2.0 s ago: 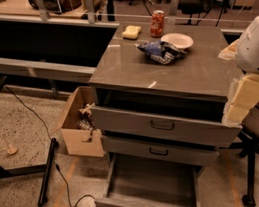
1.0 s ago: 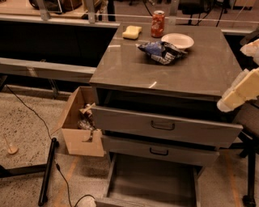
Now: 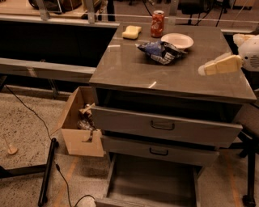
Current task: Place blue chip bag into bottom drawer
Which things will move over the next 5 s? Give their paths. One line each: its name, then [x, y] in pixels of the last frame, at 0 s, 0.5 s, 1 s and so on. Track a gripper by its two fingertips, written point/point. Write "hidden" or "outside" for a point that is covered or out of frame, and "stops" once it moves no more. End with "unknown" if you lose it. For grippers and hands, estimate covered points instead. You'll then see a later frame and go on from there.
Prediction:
robot gripper: [200, 71]/[235, 38] [191, 71]/[225, 42] [181, 71]/[216, 46] [172, 71]/[207, 50] [165, 70]/[197, 52] [163, 65]/[193, 49] [161, 61]/[187, 48] [158, 60]/[174, 50] [156, 58]/[163, 54] [158, 58]/[163, 55] [160, 58]/[163, 55]

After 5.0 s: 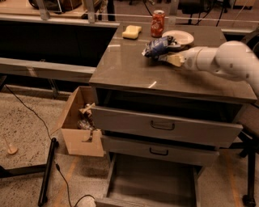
blue chip bag: [162, 49] [168, 49] [170, 50] [171, 57] [172, 70] [176, 90] [179, 114] [176, 131] [177, 140] [176, 150] [173, 158]
robot gripper: [160, 58]/[163, 55] [167, 59]/[169, 56] [169, 61]/[171, 58] [170, 69]/[172, 65] [170, 82]/[172, 78] [173, 101]/[175, 97] [176, 125]/[178, 121] [174, 143]/[176, 138] [174, 150]/[176, 146] [172, 160]/[174, 156] [170, 167]/[172, 163]

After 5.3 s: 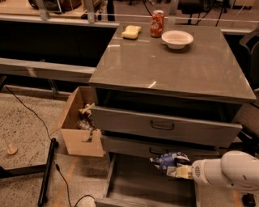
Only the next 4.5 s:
blue chip bag: [171, 164] [170, 166] [167, 170] [159, 173] [154, 184] [151, 194] [152, 196] [155, 198] stops
robot gripper: [168, 172]/[170, 168] [167, 173]/[169, 170] [163, 176]/[166, 173] [157, 180]/[158, 176] [151, 190]/[153, 186] [148, 199]/[150, 195] [152, 202]/[151, 194] [157, 205]/[152, 190] [166, 202]/[162, 189] [177, 196]/[176, 190]

